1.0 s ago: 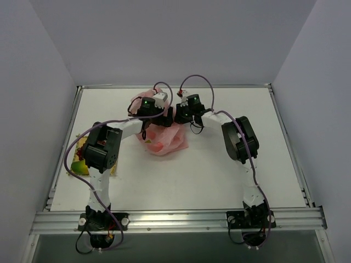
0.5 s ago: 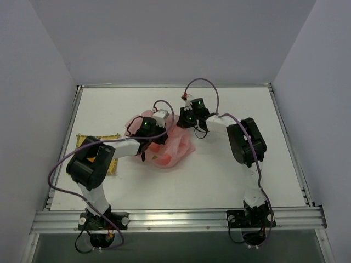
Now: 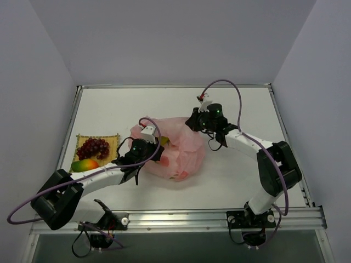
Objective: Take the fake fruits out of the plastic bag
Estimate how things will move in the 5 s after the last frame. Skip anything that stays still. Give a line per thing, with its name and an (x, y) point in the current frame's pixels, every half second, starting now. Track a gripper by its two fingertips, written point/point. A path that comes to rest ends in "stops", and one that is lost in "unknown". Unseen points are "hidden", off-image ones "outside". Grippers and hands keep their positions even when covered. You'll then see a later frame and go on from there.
pink plastic bag: (170, 148) (168, 145) (166, 147) (163, 150) (158, 152) (156, 151) (154, 144) (157, 147) stops
green fake pear: (161, 142) (163, 144) (161, 144) (157, 145) (152, 147) hidden hidden (144, 142) hidden hidden (139, 141)
robot's left gripper: (164, 147)/(164, 147) (157, 135)/(167, 137) (157, 136)/(164, 138) (153, 145)/(154, 145) (152, 146)/(153, 146) (151, 150)/(152, 150) (151, 151)/(152, 151) (139, 143)/(152, 142) (130, 141)/(145, 139) (130, 140)/(147, 139) (131, 136)/(148, 136)
robot's right gripper: (186, 122)/(186, 122) (184, 124)/(189, 123) (176, 120)/(186, 116) (190, 120)/(199, 119) (171, 142)/(179, 141) (177, 134)/(177, 134) (181, 132)/(181, 132) (181, 135)/(189, 134) (184, 124)/(198, 122) (177, 130)/(192, 125) (167, 144)/(181, 135)

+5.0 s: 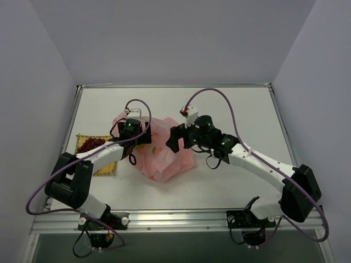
green fake pear: (139, 141) hidden hidden (135, 137) (106, 151) hidden (108, 159) (108, 159) (108, 159) hidden hidden
robot's left gripper: (131, 136)/(148, 136) (133, 139)/(147, 139) (134, 138)/(148, 137) (134, 139)/(148, 139) (100, 165)/(114, 157) (101, 165)/(115, 156) (98, 167)/(114, 157) (103, 153)/(118, 142) (101, 140)/(119, 132) (103, 131)/(122, 135) (103, 144)/(122, 146)
robot's right gripper: (166, 144)/(181, 136) (171, 141)/(176, 139) (173, 138)/(176, 137) (178, 132)/(180, 131) (184, 132)/(186, 132) (183, 134)/(185, 133) (183, 133)/(185, 133) (183, 132)/(186, 132) (187, 131)/(197, 128) (223, 115)/(242, 114) (222, 125)/(241, 127)

